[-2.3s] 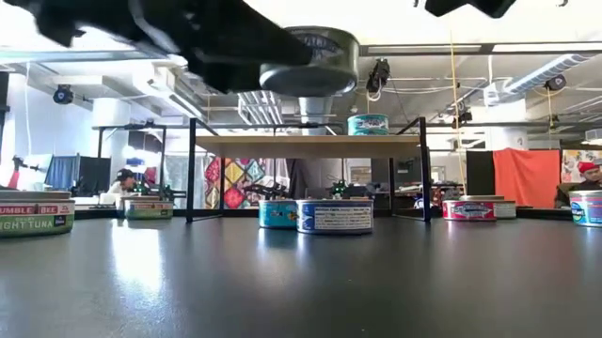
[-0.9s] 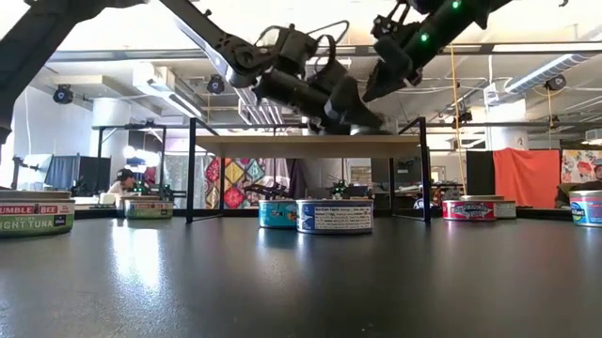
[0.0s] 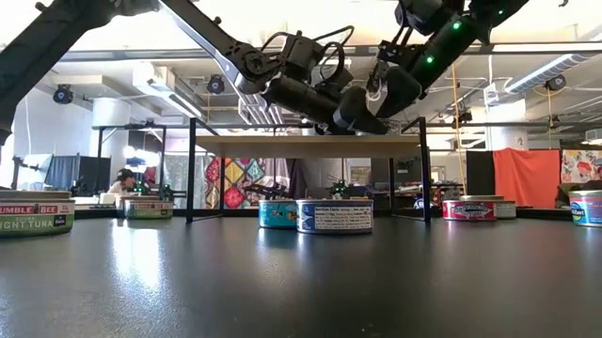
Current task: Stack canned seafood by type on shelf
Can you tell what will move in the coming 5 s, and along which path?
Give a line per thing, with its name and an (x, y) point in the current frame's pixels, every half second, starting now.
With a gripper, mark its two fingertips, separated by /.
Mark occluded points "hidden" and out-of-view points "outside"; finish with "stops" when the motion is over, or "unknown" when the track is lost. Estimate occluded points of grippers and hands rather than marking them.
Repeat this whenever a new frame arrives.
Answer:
left gripper: (388, 130)/(365, 134) (387, 130)/(364, 134) (385, 130)/(362, 134) (374, 130)/(354, 135) (352, 116)/(339, 127) (338, 98)/(322, 112) (331, 114)/(314, 124) (323, 120)/(310, 126) (325, 109)/(304, 118) (312, 99)/(297, 116) (284, 96)/(280, 116)
right gripper: (374, 116)/(377, 117) (368, 115)/(371, 116) (371, 115)/(373, 117) (372, 115)/(374, 117) (371, 116)/(374, 118) (370, 116)/(373, 118) (378, 110)/(381, 112) (429, 76)/(433, 78) (483, 105)/(487, 107) (508, 142)/(513, 143) (497, 155)/(501, 155)

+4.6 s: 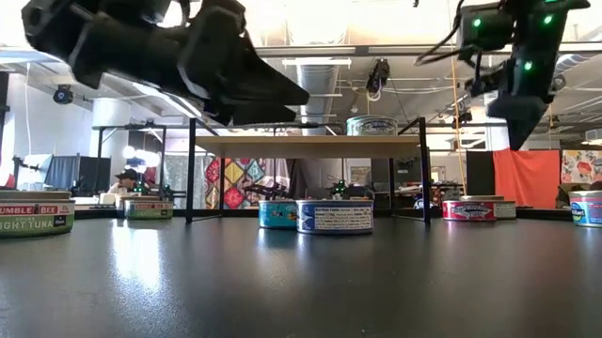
green albacore tuna can: (491, 209) (491, 209) (491, 209) (491, 209) (493, 208) (505, 210) (509, 210) (509, 210) (509, 211) (511, 213) (495, 216)
red seafood can: (469, 210) (469, 210) (469, 210) (469, 210) (467, 210) (458, 211) (455, 211) (455, 211) (454, 211) stops
left gripper: (309, 98)/(295, 116) (277, 96)/(276, 116) (274, 104)/(269, 122) (270, 112)/(263, 128) (269, 115)/(261, 131) (269, 115)/(261, 131) (269, 115)/(261, 131) (265, 117)/(259, 131) (260, 118)/(257, 131) (262, 119)/(258, 131) (270, 107)/(255, 119)
right gripper: (512, 149)/(516, 150) (494, 156)/(498, 156) (492, 172)/(496, 172) (490, 188)/(494, 189) (489, 198)/(493, 199) (483, 200)/(488, 201) (483, 197)/(489, 198) (491, 199)/(497, 199) (501, 202)/(507, 202) (504, 202)/(512, 202) (451, 179)/(457, 180)

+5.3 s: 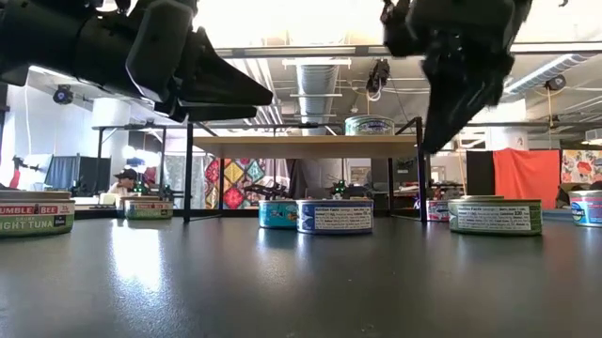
green albacore tuna can: (495, 216) (495, 216) (473, 217) (414, 218) (369, 218) (352, 218) (335, 219) (317, 220) (309, 221) (308, 221) (296, 220)
dark blue seafood can: (335, 216) (335, 216) (335, 216) (321, 216) (306, 215) (302, 215) hidden hidden hidden hidden hidden
teal tuna can: (290, 214) (290, 214) (290, 214) (283, 214) (276, 213) (274, 213) (274, 213) (274, 213) (274, 213) (274, 213) hidden
left gripper: (273, 97)/(257, 113) (273, 99)/(256, 115) (275, 107)/(258, 122) (276, 112)/(259, 126) (274, 115)/(258, 127) (250, 145)/(238, 152) (237, 190)/(230, 187) (240, 232)/(237, 217) (244, 240)/(244, 221) (263, 230)/(251, 221) (258, 230)/(243, 220)
right gripper: (424, 152)/(431, 154) (501, 164)/(507, 165) (508, 200)/(514, 200) (453, 217)/(459, 218) (393, 189)/(399, 191) (388, 187)/(394, 189) (390, 198)/(396, 200) (383, 198)/(389, 200) (371, 191)/(377, 193) (360, 200)/(366, 204) (346, 206)/(352, 210)

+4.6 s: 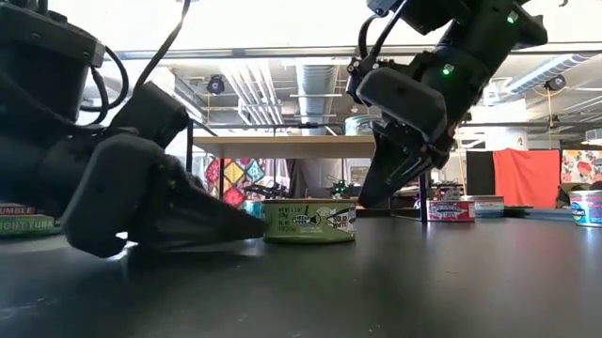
green albacore tuna can: (309, 221) (292, 220) (276, 219) (248, 221) (227, 223) (240, 222) (248, 222) (293, 111) (357, 103) (366, 78) (370, 90)
left gripper: (267, 227)/(252, 221) (255, 231)/(241, 220) (243, 234)/(230, 218) (232, 236)/(218, 218) (225, 238)/(209, 217) (244, 236)/(222, 216) (252, 234)/(231, 217) (293, 111)/(259, 134) (363, 106)/(335, 114) (371, 78)/(345, 88) (373, 90)/(350, 100)
right gripper: (358, 203)/(364, 207) (343, 206)/(349, 211) (327, 210)/(334, 215) (300, 197)/(308, 203) (262, 208)/(267, 213) (256, 234)/(263, 239) (309, 183)/(316, 188) (347, 45)/(351, 49) (372, 36)/(375, 40) (384, 55)/(387, 58) (378, 64)/(381, 66)

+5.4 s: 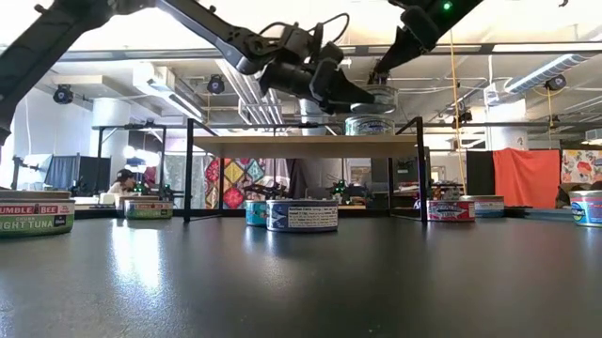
green albacore tuna can: (373, 100) (367, 100) (368, 106) (370, 108) (373, 107) (376, 107) (378, 107) stops
left gripper: (374, 99)/(354, 109) (366, 100)/(346, 111) (369, 109)/(348, 115) (372, 112)/(350, 118) (373, 110)/(351, 120) (375, 110)/(355, 121) (378, 111)/(357, 122) (379, 111)/(358, 122) (379, 111)/(358, 121) (379, 111)/(358, 121) (364, 123)/(355, 129)
right gripper: (373, 70)/(376, 73) (378, 84)/(381, 86) (371, 89)/(374, 92) (369, 91)/(372, 94) (373, 93)/(377, 95) (378, 96)/(382, 97) (381, 97)/(385, 99) (382, 97)/(386, 99) (384, 97)/(388, 99) (370, 96)/(374, 98) (368, 98)/(371, 100)

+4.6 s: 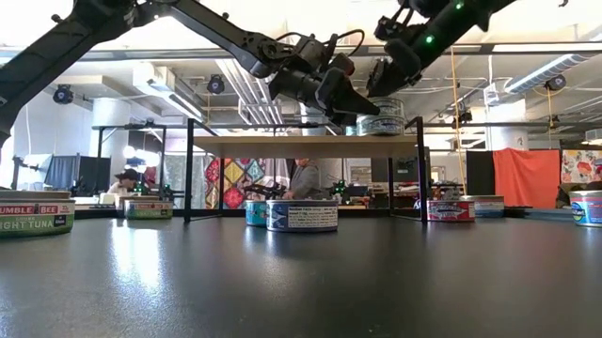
green albacore tuna can: (380, 127) (383, 127) (374, 127) (368, 128) (367, 128) (371, 129) stops
green albacore tuna can: (380, 108) (383, 109) (374, 109) (368, 109) (367, 110) (371, 111) stops
left gripper: (379, 111)/(358, 121) (360, 126)/(354, 131) (351, 118)/(347, 121) (336, 112)/(332, 115) (316, 111)/(310, 113) (314, 110)/(309, 113) (316, 100)/(311, 101) (297, 80)/(291, 85) (252, 85)/(254, 98) (196, 102)/(214, 124) (181, 147)/(188, 157)
right gripper: (367, 96)/(371, 98) (368, 99)/(372, 100) (358, 100)/(362, 102) (355, 98)/(358, 100) (362, 95)/(365, 97) (369, 100)/(373, 101) (370, 100)/(373, 102) (356, 81)/(358, 84) (337, 71)/(340, 75) (295, 150)/(299, 154) (273, 193)/(278, 196)

